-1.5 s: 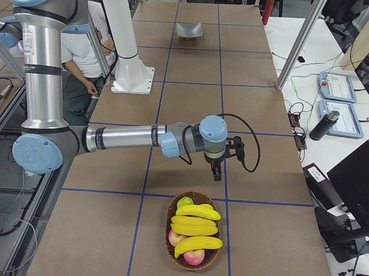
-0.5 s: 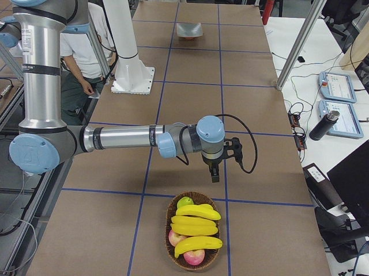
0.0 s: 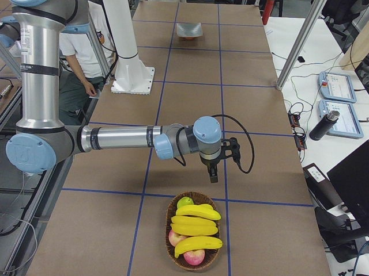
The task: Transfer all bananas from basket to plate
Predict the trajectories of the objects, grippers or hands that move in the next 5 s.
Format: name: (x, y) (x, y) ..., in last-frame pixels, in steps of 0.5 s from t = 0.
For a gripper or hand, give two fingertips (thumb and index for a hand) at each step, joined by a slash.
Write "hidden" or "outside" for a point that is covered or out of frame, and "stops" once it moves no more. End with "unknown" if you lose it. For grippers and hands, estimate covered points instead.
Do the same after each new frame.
curved yellow banana: (198, 244) (198, 244) (198, 244) (198, 244) (198, 244) (198, 244) (198, 244) (199, 245) (208, 248) (226, 253) (244, 257)
robot's right gripper: (211, 158)/(214, 178) (208, 162)/(212, 181) (206, 162)/(209, 181) (197, 173)/(200, 193) (187, 196)/(189, 217) (183, 210)/(185, 232) (180, 217)/(181, 237) (180, 222)/(181, 240) (181, 225)/(182, 236) (184, 222)/(185, 231) (185, 220)/(186, 229)

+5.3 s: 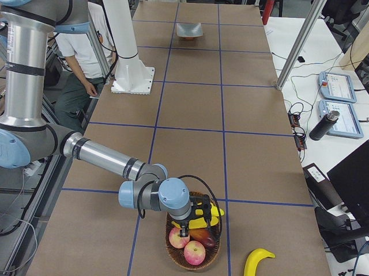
yellow banana: (196, 223) (199, 223) (207, 209) (215, 194) (221, 170) (225, 134) (228, 98) (227, 74) (221, 63) (215, 51) (214, 48)
human hand: (96, 93)/(94, 96) (96, 93)/(94, 96) (96, 93)/(94, 96) (96, 93)/(94, 96) (96, 95)/(94, 98) (96, 100)/(93, 104) (95, 105)/(93, 109) (88, 113)/(85, 117) (73, 123)/(70, 128) (57, 133)/(55, 139) (35, 209)/(31, 217)
robot's left gripper: outside outside outside outside outside (219, 0)/(222, 1) (223, 13)/(227, 13) (222, 26)/(228, 24) (218, 37)/(226, 34) (217, 39)/(225, 35) (217, 44)/(226, 40)
robot's right gripper: (187, 218)/(187, 227) (188, 219)/(188, 228) (189, 217)/(190, 227) (199, 200)/(200, 209) (216, 166)/(218, 174) (230, 122)/(231, 130) (226, 83)/(226, 89) (217, 64)/(217, 70) (211, 56)/(211, 61) (208, 48)/(208, 54) (207, 44)/(207, 50)

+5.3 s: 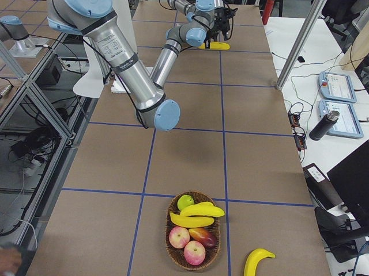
curved yellow banana: (256, 260) (257, 260) (254, 259) (225, 245) (195, 230) (192, 229) stops
yellow banana: (214, 46) (215, 43) (216, 41) (216, 41) (216, 40) hidden (195, 24) (193, 24) (191, 24) (189, 25) (189, 28)
human hand: (20, 259)/(16, 269) (139, 266)/(135, 264) (245, 271)/(242, 259) (219, 262)/(218, 248) (192, 253)/(195, 237) outside outside outside (13, 187)/(14, 194) (17, 178)/(17, 185) (25, 160)/(24, 167)
robot's left gripper: (216, 46)/(225, 42) (216, 47)/(225, 43) (217, 47)/(224, 45) (218, 48)/(222, 46) (217, 47)/(222, 45) (210, 41)/(213, 39) (202, 30)/(205, 30) (195, 26)/(198, 27) (193, 27)/(196, 28) stops
robot's right gripper: (207, 43)/(207, 48) (208, 40)/(208, 46) (208, 38)/(208, 43) (208, 38)/(208, 43) (208, 34)/(209, 46) (212, 40)/(213, 56) (219, 53)/(218, 68) (223, 61)/(221, 75) (224, 63)/(222, 78) stops

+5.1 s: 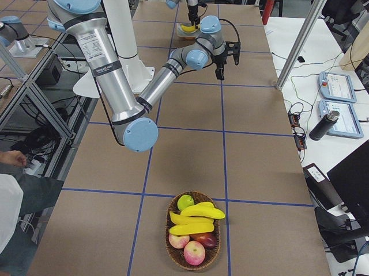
human hand: (25, 159)/(25, 166) (40, 132)/(39, 138) (54, 105)/(52, 111) (64, 100)/(63, 105) (73, 100)/(72, 105) (82, 100)/(82, 105) (89, 98)/(88, 102) (95, 95)/(92, 100) stops
robot's left gripper: (192, 28)/(195, 30) (190, 26)/(195, 29) (195, 21)/(200, 23) (205, 17)/(210, 19) (209, 18)/(214, 19) (211, 18)/(216, 19) (211, 17)/(216, 18) (211, 17)/(216, 17) (211, 15)/(216, 15) stops
robot's right gripper: (225, 65)/(223, 79) (224, 70)/(222, 84) (223, 91)/(222, 105) (219, 127)/(218, 143) (208, 171)/(208, 190) (194, 200)/(193, 223) (184, 216)/(183, 240) (183, 219)/(181, 243) (182, 218)/(181, 241) (182, 217)/(180, 240) (181, 221)/(180, 238)

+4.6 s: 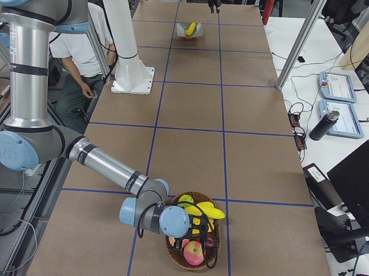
curved yellow banana: (192, 229) (194, 228) (202, 225) (217, 216) (232, 207) (242, 168) (247, 111) (238, 86) (229, 60) (224, 47) (222, 44)
robot's left gripper: (211, 14)/(216, 15) (211, 14)/(216, 14) (211, 14)/(216, 14) (211, 14)/(216, 14) (211, 14)/(216, 14) (217, 14)/(222, 14) (225, 18)/(232, 17) (227, 27)/(236, 25) (226, 34)/(236, 32) (225, 37)/(236, 36) (222, 40)/(233, 38)
robot's right gripper: (182, 218)/(180, 240) (181, 224)/(180, 235) (189, 219)/(188, 229) (194, 212)/(195, 222) (210, 210)/(211, 220) (231, 168)/(232, 177) (235, 102)/(236, 110) (227, 68)/(227, 75) (215, 51)/(215, 57) (211, 43)/(211, 49) (210, 42)/(210, 48)

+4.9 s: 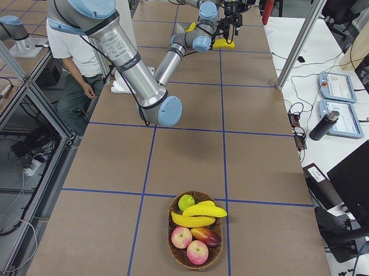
curved yellow banana: (222, 44) (221, 41) (221, 37) (220, 37) (220, 37) (217, 34) (209, 24) (203, 16) (202, 18) (201, 21) (196, 23)
robot's left gripper: (223, 40)/(234, 38) (221, 41)/(232, 39) (221, 42)/(231, 40) (223, 43)/(228, 43) (223, 44)/(228, 43) (219, 42)/(223, 41) (212, 26)/(215, 25) (205, 21)/(209, 21) (203, 21)/(208, 21) (204, 24)/(209, 23) (197, 30)/(202, 30)
robot's right gripper: (210, 42)/(210, 48) (209, 39)/(209, 45) (209, 36)/(209, 43) (209, 36)/(209, 42) (208, 33)/(209, 43) (208, 38)/(209, 53) (213, 51)/(213, 66) (216, 57)/(215, 72) (216, 60)/(215, 75) (215, 65)/(214, 80) (217, 69)/(215, 83)

